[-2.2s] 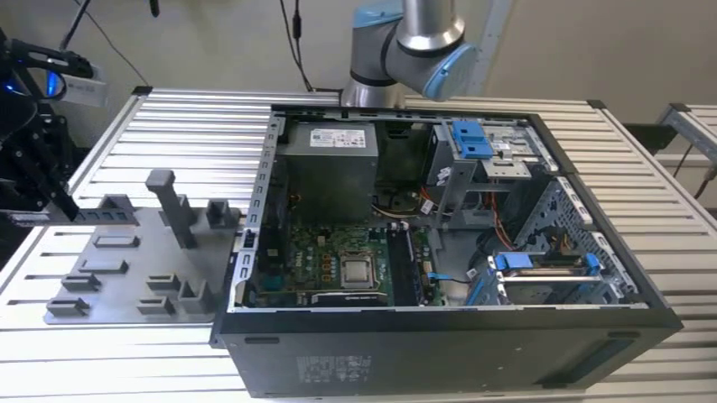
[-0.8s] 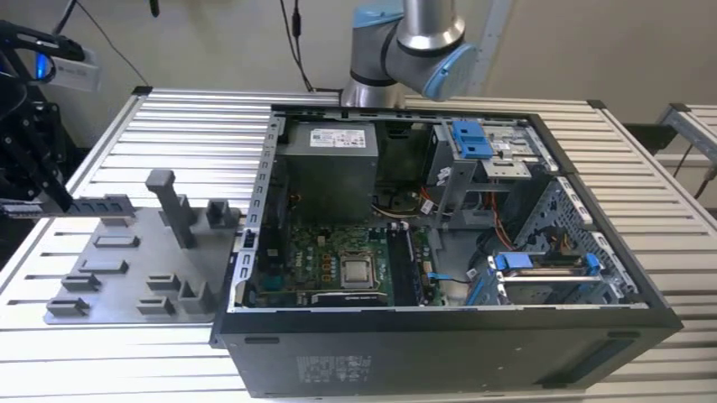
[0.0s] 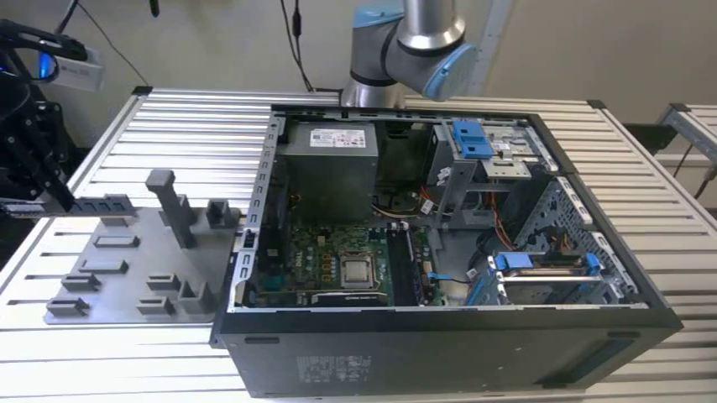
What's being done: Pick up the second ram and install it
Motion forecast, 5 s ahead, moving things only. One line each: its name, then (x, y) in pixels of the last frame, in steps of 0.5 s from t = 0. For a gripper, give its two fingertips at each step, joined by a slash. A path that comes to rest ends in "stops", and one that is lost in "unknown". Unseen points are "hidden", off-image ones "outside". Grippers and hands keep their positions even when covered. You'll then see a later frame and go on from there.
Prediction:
RAM stick with white label: (67, 207) (61, 200) (55, 192) (50, 185) (44, 178) (42, 174) (39, 170) (39, 167) (47, 167) (57, 167) (70, 166)
gripper: (66, 208)/(64, 211) (65, 204)/(63, 207) (58, 196)/(56, 199) (49, 184)/(47, 187) (45, 179)/(43, 182) (40, 172)/(37, 175) (37, 167)/(34, 170) (38, 167)/(35, 170) (47, 167)/(45, 170) (58, 166)/(56, 169) (70, 166)/(68, 169)

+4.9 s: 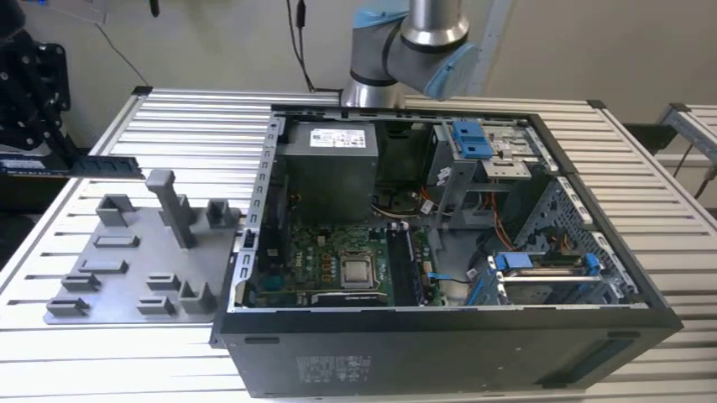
RAM stick with white label: (67, 166) (80, 166) (91, 166) (103, 165) (115, 165) (127, 165) (138, 165) (150, 165) (164, 164) (176, 164) (188, 163)
gripper: (68, 166)/(65, 169) (80, 166)/(78, 169) (92, 166)/(90, 169) (103, 165)/(101, 168) (115, 165)/(113, 168) (127, 165)/(125, 168) (139, 165)/(137, 167) (151, 164)/(149, 167) (163, 164)/(161, 167) (174, 164)/(173, 167) (187, 163)/(186, 166)

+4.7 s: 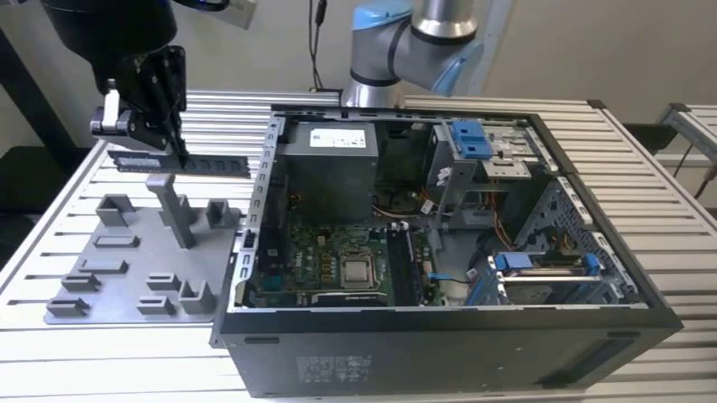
RAM stick with white label: (180, 163) (193, 163) (202, 163) (207, 163) (208, 163) (216, 163) (224, 163) (231, 163) (240, 162) (251, 162) (263, 162)
gripper: (179, 164)/(178, 166) (192, 163)/(190, 166) (203, 163)/(202, 166) (207, 163)/(206, 166) (207, 163)/(206, 165) (213, 162)/(212, 165) (221, 162)/(220, 165) (230, 162)/(229, 165) (239, 161)/(238, 164) (250, 161)/(249, 164) (262, 161)/(261, 164)

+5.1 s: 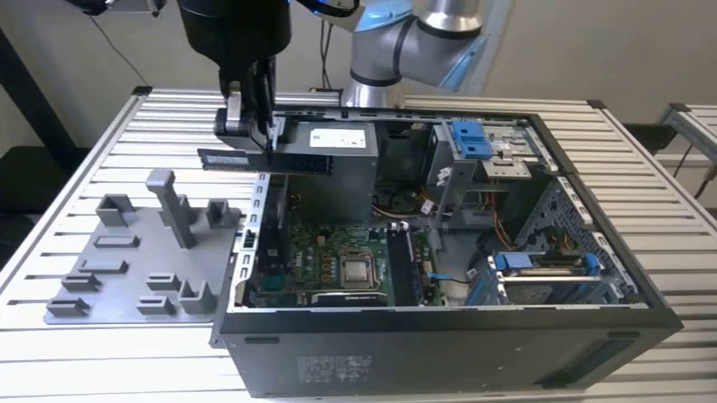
RAM stick with white label: (266, 162) (278, 162) (290, 162) (303, 161) (311, 161) (319, 161) (327, 161) (336, 161) (345, 160) (354, 160) (362, 160)
gripper: (264, 161)/(264, 164) (276, 161)/(275, 163) (287, 160)/(286, 163) (298, 160)/(297, 163) (308, 160)/(308, 163) (318, 159)/(317, 162) (326, 159)/(326, 162) (335, 159)/(334, 162) (343, 159)/(343, 162) (350, 158)/(350, 161) (358, 158)/(358, 161)

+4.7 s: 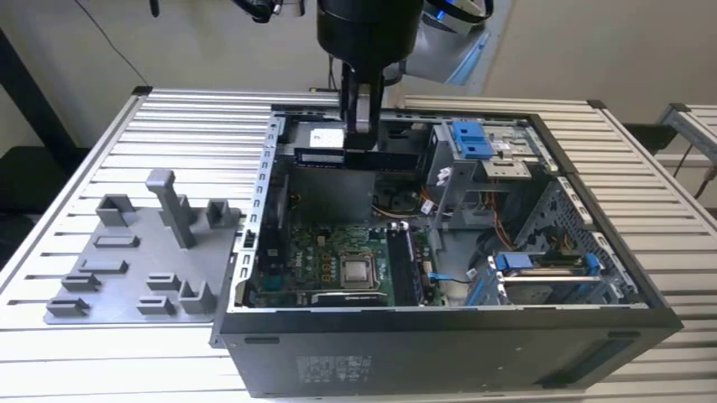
RAM stick with white label: (357, 160) (366, 160) (374, 160) (381, 160) (389, 160) (403, 160) (414, 160) (426, 159) stops
gripper: (353, 158)/(353, 161) (361, 158)/(361, 161) (369, 158)/(370, 161) (375, 158)/(375, 160) (386, 157)/(387, 160) (399, 157)/(400, 160) (412, 157)/(412, 160) (422, 156)/(422, 159) stops

